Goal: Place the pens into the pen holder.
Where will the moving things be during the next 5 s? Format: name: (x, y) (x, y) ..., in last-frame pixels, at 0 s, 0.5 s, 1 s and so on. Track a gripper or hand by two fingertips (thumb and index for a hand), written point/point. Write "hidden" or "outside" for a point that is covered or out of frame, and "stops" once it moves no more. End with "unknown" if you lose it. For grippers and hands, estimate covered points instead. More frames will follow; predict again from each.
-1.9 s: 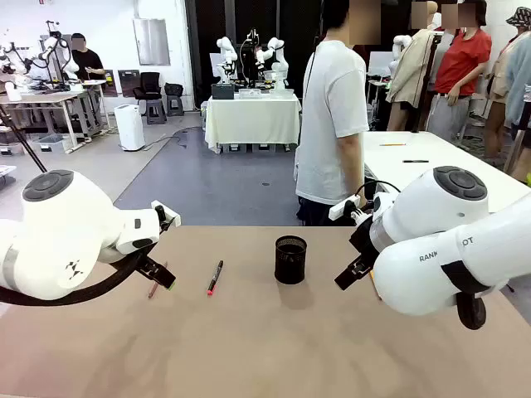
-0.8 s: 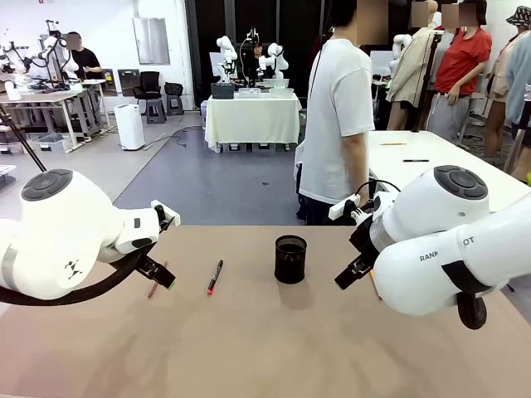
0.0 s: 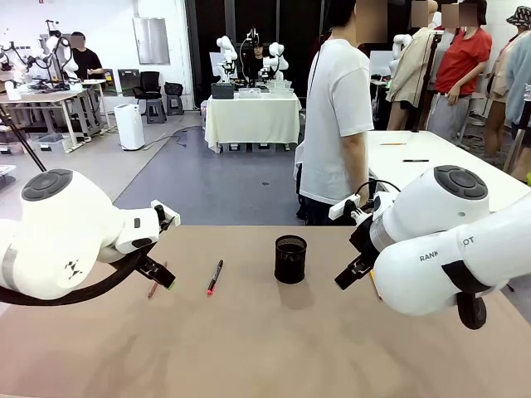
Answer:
robot's left gripper: (169, 285)/(143, 268) (171, 285)/(145, 268) (189, 274)/(167, 252) (189, 274)/(166, 252) (189, 274)/(166, 252) (204, 281)/(187, 257) (171, 232)/(165, 212) (143, 207)/(138, 189) (137, 203)/(129, 186) (125, 205)/(122, 187) (101, 173)/(96, 156)
robot's right gripper: (364, 266)/(337, 286) (368, 267)/(341, 288) (384, 269)/(357, 293) (386, 270)/(358, 294) (386, 270)/(358, 294) (364, 268)/(337, 290) (354, 221)/(330, 237) (389, 190)/(374, 199) (400, 183)/(386, 192) (400, 177)/(389, 186) (419, 154)/(416, 161)

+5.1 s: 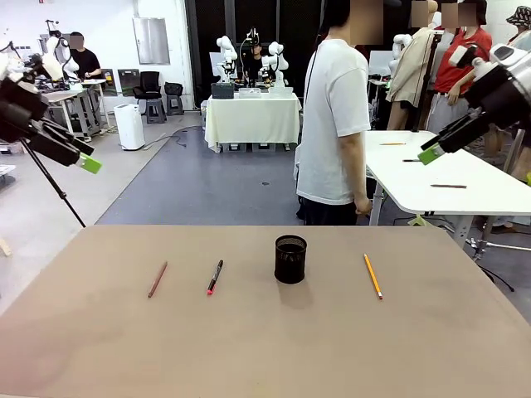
yellow pencil: (392, 144) (392, 144) (392, 144) (392, 144) (392, 144) (392, 144) (392, 144) (392, 144) (400, 131) (391, 132) (388, 135)
hand on the left: (370, 211)/(364, 216) (370, 211)/(364, 216) (369, 211)/(363, 216) (369, 212)/(362, 217) (365, 214)/(358, 220) (362, 217)/(353, 222) (359, 218)/(350, 223) (351, 220)/(343, 223) (365, 192)/(357, 201) (397, 131)/(397, 138) (397, 131)/(395, 138)
hand on the right: outside outside outside outside outside (376, 130)/(382, 130) (387, 134)/(393, 135) (387, 143)/(392, 144) (393, 132)/(399, 131) (392, 129)/(397, 133) (390, 130)/(394, 134)
robot's left gripper: (98, 168)/(92, 152) (93, 160)/(85, 145) (90, 160)/(82, 145) (91, 160)/(82, 145) (91, 160)/(82, 145) (91, 160)/(82, 145) (102, 190)/(85, 172) (136, 230)/(115, 212) (136, 228)/(115, 211) (147, 243)/(122, 227) (165, 268)/(136, 253)
robot's right gripper: (426, 152)/(423, 159) (445, 149)/(441, 159) stops

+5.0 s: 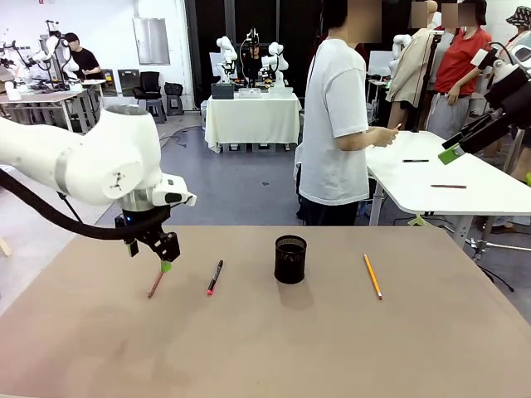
reddish-brown pencil: (158, 279) (158, 279) (158, 279) (158, 279) (158, 279) (158, 279) (158, 279) (154, 281) (167, 260) (190, 212) (203, 190)
yellow pencil: (388, 135) (390, 137) (392, 141) (397, 138) (397, 134) (393, 134) (384, 129) (377, 131) stops
black marker pen: (416, 161) (415, 160) (414, 158) (409, 142) (400, 131) (394, 132) (382, 129) (377, 131) stops
reddish-brown pencil: (449, 187) (449, 187) (449, 187) (449, 187) (449, 187) (449, 187) (449, 187) (433, 170) (374, 137) stops
hand on the left: (397, 131)/(395, 138) (399, 133)/(398, 140) (403, 136)/(402, 144) (410, 136)/(408, 143) (408, 130)/(405, 137) (402, 129)/(403, 135) (442, 177)/(448, 173) (431, 172)/(438, 168) (378, 137)/(380, 143) (382, 133)/(383, 140) (385, 132)/(387, 137)
hand on the right: (390, 130)/(394, 134) (392, 134)/(397, 138) (403, 149)/(409, 151) (403, 140)/(409, 142) (397, 128)/(402, 131) (392, 129)/(398, 131) (385, 125)/(389, 130) (379, 128)/(382, 131) stops
robot's left gripper: (165, 268)/(136, 253) (174, 270)/(143, 262) (179, 263)/(148, 257) (179, 265)/(148, 258) (178, 267)/(149, 261) (174, 270)/(151, 265) (166, 271)/(157, 269) (161, 273)/(158, 273) (178, 253)/(175, 253) (201, 197)/(199, 198) (208, 171)/(208, 172)

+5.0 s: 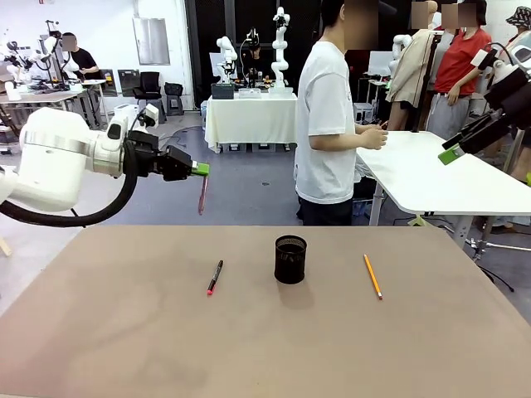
reddish-brown pencil: (203, 190) (204, 185) (206, 180) (207, 174) (180, 167) (168, 163) stops
yellow pencil: (376, 131) (361, 139) (347, 151) (333, 163) (337, 170) (346, 176) (344, 175) (317, 193) (290, 211) (283, 235) (286, 249)
black marker pen: (374, 131) (358, 138) (335, 148) (311, 158) (277, 179) (287, 243) (285, 247) (286, 250) stops
reddish-brown pencil: (376, 134) (361, 141) (346, 152) (332, 163) (337, 171) (346, 177) (344, 176) (342, 174) (339, 172) (338, 174) (330, 174)
hand on the left: (385, 132)/(387, 137) (367, 136)/(370, 140) (337, 144)/(339, 148) (306, 151)/(307, 157) (268, 164)/(265, 171) (288, 226)/(285, 231) (282, 190)/(291, 194) (277, 193)/(280, 197) (272, 195)/(270, 200) (278, 214)/(273, 219) (305, 190)/(304, 196)
hand on the right: (378, 126)/(382, 130) (360, 133)/(364, 137) (344, 146)/(344, 152) (329, 159)/(324, 167) (334, 167)/(327, 177) (344, 173)/(339, 182) (342, 173)/(336, 182) (339, 171)/(335, 180) (336, 169)/(334, 178) (335, 172)/(335, 179) (328, 172)/(327, 179)
robot's left gripper: (208, 171)/(208, 172) (209, 163)/(209, 164) (209, 140)/(209, 141) (218, 155)/(219, 156) (180, 152)/(180, 152) (166, 148)/(166, 148) stops

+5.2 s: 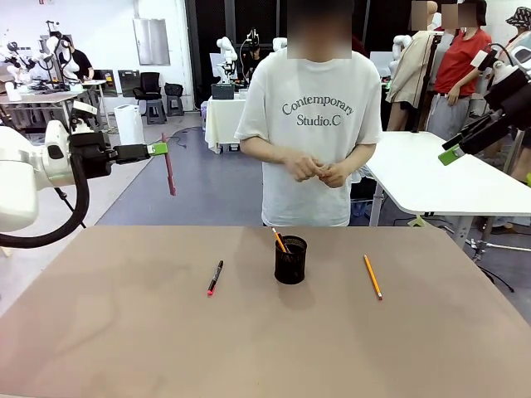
reddish-brown pencil: (168, 163) (168, 163) (168, 163) (168, 163) (168, 163) (190, 165) (234, 179) (275, 201) (286, 208) (290, 208) (295, 213)
reddish-brown pencil: (325, 172) (309, 175) (284, 232) (285, 251) stops
hand on the left: (319, 166)/(321, 172) (303, 166)/(304, 171) (281, 209)/(281, 214) (291, 194)/(298, 197) (287, 184)/(290, 186) outside outside outside outside outside outside
hand on the right: (324, 170)/(320, 177) (324, 174)/(329, 184) (333, 185)/(337, 192) (327, 192)/(327, 199) (334, 208)/(337, 215) outside outside outside outside outside outside
robot's left gripper: (166, 148)/(167, 149) (166, 148)/(167, 149) (166, 148)/(167, 149) (166, 148)/(167, 149) (166, 148)/(167, 149) (178, 150)/(179, 150) (234, 163)/(234, 162) (279, 191)/(279, 189) (285, 195)/(285, 193) (291, 199)/(290, 197) (295, 201)/(295, 200)

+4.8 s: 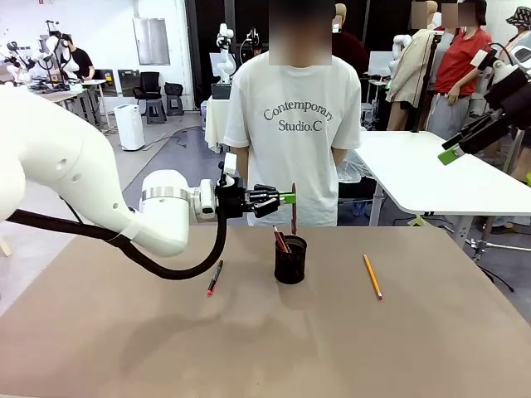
reddish-brown pencil: (294, 209) (297, 219) (288, 249) stops
robot's left gripper: (295, 198)/(294, 196) (298, 207)/(298, 205) (298, 210)/(296, 199) (289, 211)/(287, 193) (272, 209)/(272, 192) (231, 196)/(229, 181) (200, 183)/(192, 174) (192, 172)/(183, 166) (194, 177)/(186, 169) (172, 167)/(172, 155) (155, 175)/(158, 160)
robot's right gripper: (446, 150)/(442, 160) (446, 150)/(442, 160) (446, 150)/(442, 160) (446, 150)/(442, 160) (446, 150)/(442, 160) (446, 150)/(443, 160) (447, 150)/(443, 160) (447, 150)/(443, 160) (447, 150)/(443, 160) (438, 158)/(435, 167) (396, 192)/(384, 202)

